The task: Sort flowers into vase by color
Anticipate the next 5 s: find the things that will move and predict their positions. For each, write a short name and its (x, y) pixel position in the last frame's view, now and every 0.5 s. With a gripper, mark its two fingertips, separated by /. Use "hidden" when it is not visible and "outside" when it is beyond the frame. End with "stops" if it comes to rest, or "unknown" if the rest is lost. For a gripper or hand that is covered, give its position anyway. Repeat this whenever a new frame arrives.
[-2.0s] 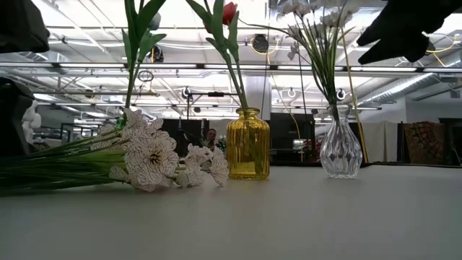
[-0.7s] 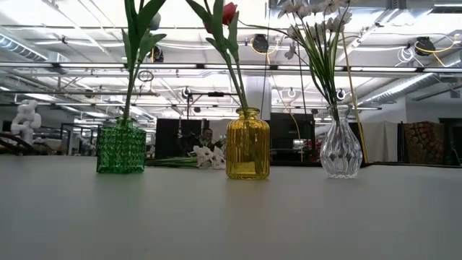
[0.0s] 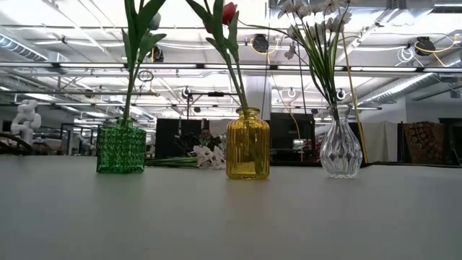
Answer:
white flower bunch: hidden hidden (201, 10) (258, 17) (316, 24) (362, 29) (360, 30) (358, 32) (356, 33) (351, 35) (346, 38)
robot's right gripper: outside outside outside outside outside outside outside outside (343, 21)/(346, 24) (354, 22)/(363, 37) (354, 23)/(355, 25)

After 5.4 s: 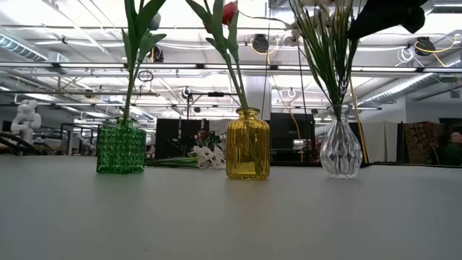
white flower bunch: (342, 40) (345, 40) (351, 40) (355, 40) (367, 43) stops
robot's left gripper: outside outside outside outside (154, 24)/(162, 23) (169, 72)/(173, 66) (174, 108)/(176, 104) (168, 142)/(168, 138) (172, 156)/(169, 157) (169, 159)/(167, 160) (166, 162)/(164, 165)
robot's right gripper: (348, 38)/(349, 39) (362, 24)/(367, 38) outside/(376, 1) outside outside outside outside stops

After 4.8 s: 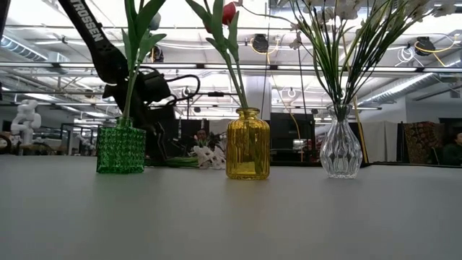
robot's left gripper: (167, 162)/(164, 165) (165, 164)/(165, 164) (169, 96)/(170, 97) outside outside outside outside outside outside outside outside

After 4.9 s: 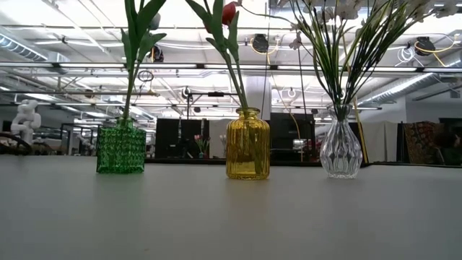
white flower bunch: hidden hidden hidden hidden (383, 25) (399, 26) (417, 23) (389, 29) (376, 32) (366, 35) (367, 34)

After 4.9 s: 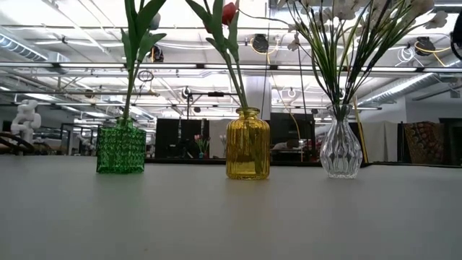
white flower bunch: (370, 45) (370, 45) (369, 46) (367, 47) (366, 49) (366, 52) (366, 54) (369, 55) (371, 56) (370, 54) (369, 52)
white flower bunch: (367, 35) (367, 33) (362, 34) (358, 36) (353, 37) (349, 39) (347, 41) (347, 43) stops
robot's right gripper: outside outside outside outside (344, 9)/(344, 9) outside (333, 21)/(333, 21) (334, 30)/(334, 31) (333, 18)/(332, 26) outside/(334, 15) outside/(341, 20)

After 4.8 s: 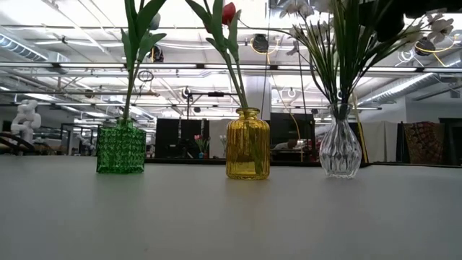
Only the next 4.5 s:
robot's right gripper: outside/(338, 13) outside/(352, 13) outside outside outside (451, 58)/(451, 58) (402, 109)/(402, 109) (374, 122)/(374, 122) (367, 106)/(367, 106) (378, 81)/(378, 81)

